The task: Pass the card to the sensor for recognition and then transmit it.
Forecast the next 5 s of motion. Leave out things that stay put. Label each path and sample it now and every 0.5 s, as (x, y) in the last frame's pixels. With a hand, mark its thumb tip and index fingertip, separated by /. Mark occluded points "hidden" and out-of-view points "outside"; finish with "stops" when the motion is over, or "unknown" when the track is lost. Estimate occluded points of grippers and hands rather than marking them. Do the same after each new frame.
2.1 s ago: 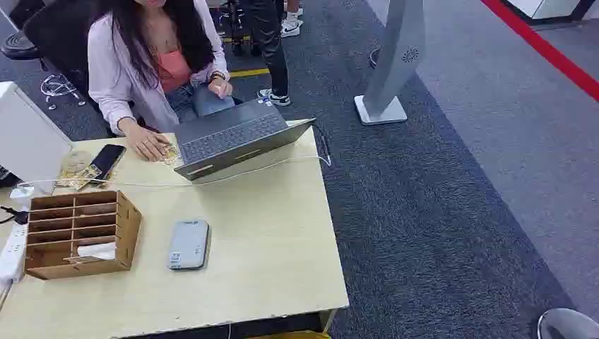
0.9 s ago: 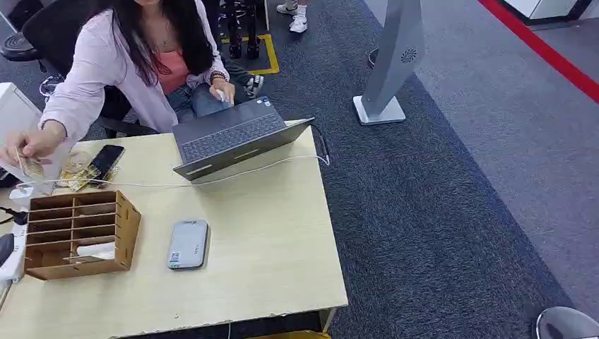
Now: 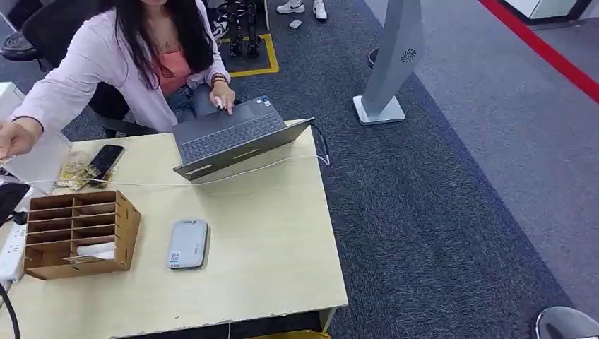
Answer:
yellow patterned card: (2, 160) (3, 143) (32, 148) (62, 153) (106, 171) (159, 198) (175, 215) (173, 218) (130, 163) (36, 92) (47, 98)
five-fingered robot hand: outside outside outside (60, 161)/(65, 153) (95, 175)/(100, 167) (154, 199)/(158, 191) (169, 215)/(173, 207) (167, 219)/(170, 210) (120, 165)/(123, 157) (24, 98)/(19, 81) (39, 117)/(13, 69)
human hand on the left: (2, 155)/(0, 152) (2, 139)/(0, 141) (62, 130)/(59, 134) (122, 122)/(117, 126) (152, 123)/(147, 127) (163, 129)/(159, 135) (165, 130)/(161, 137) (165, 130)/(162, 138) (160, 130)/(157, 138) (131, 125)/(127, 135) (59, 101)/(52, 112)
human hand on the right: (216, 104)/(230, 114) (219, 104)/(234, 111) (217, 104)/(233, 110) (216, 103)/(232, 109) (216, 104)/(231, 110) (216, 106)/(232, 114) (216, 106)/(231, 114) (214, 105)/(229, 112) (212, 102)/(226, 109) (200, 90)/(207, 96) (195, 91)/(201, 98)

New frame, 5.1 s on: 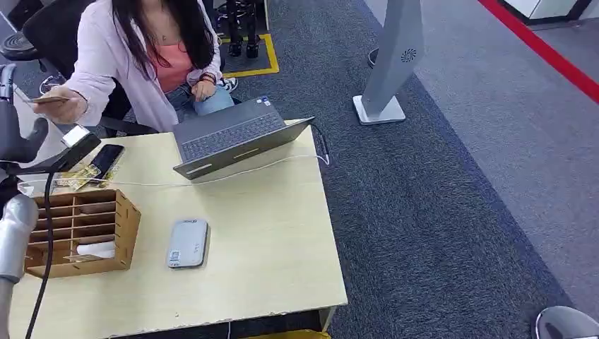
yellow patterned card: (49, 99) (86, 125) (123, 152) (138, 162) stops
yellow patterned card: (83, 258) (83, 258) (83, 258) (83, 258) (83, 258) (83, 258) (83, 258) (83, 258) (83, 258) (83, 245) (83, 232)
five-fingered robot hand: (42, 121)/(11, 66) (73, 185)/(47, 130) (103, 249)/(84, 194) (109, 277)/(96, 221) (99, 279)/(87, 221) (85, 280)/(71, 222) (79, 280)/(64, 223) (81, 281)/(65, 225) (87, 277)/(72, 221) (77, 256)/(69, 220) (67, 235)/(66, 219)
human hand on the left: (44, 96)/(36, 108) (92, 111)/(84, 124) (139, 125)/(131, 141) (167, 127)/(162, 144) (174, 124)/(172, 141) (181, 116)/(181, 130) (185, 108)/(187, 119) (169, 113)/(168, 125) (138, 132)/(132, 146) (122, 130)/(115, 147) (106, 128)/(98, 148)
human hand on the right: (195, 92)/(200, 98) (195, 92)/(201, 99) (196, 92)/(201, 99) (195, 92)/(200, 98) (190, 93)/(194, 99) (199, 87)/(204, 92) (216, 72)/(224, 76) (205, 70)/(211, 71) (208, 70)/(212, 73) (211, 73)/(217, 77) (214, 76)/(222, 82)

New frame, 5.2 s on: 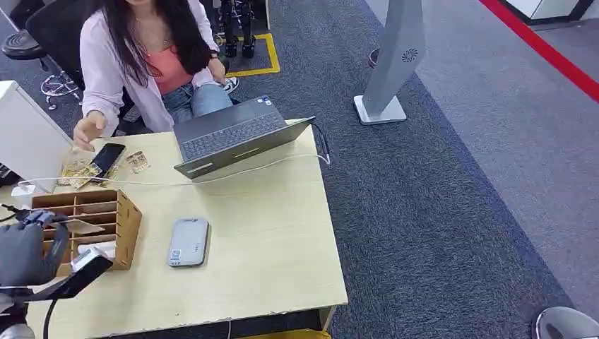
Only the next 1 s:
yellow patterned card: (82, 227) (52, 162) (34, 123)
five-fingered robot hand: (63, 227)/(65, 218) (33, 163)/(36, 153) (16, 125)/(19, 114)
human hand on the left: (99, 127)/(92, 148) (58, 124)/(51, 140) (34, 122)/(27, 135)

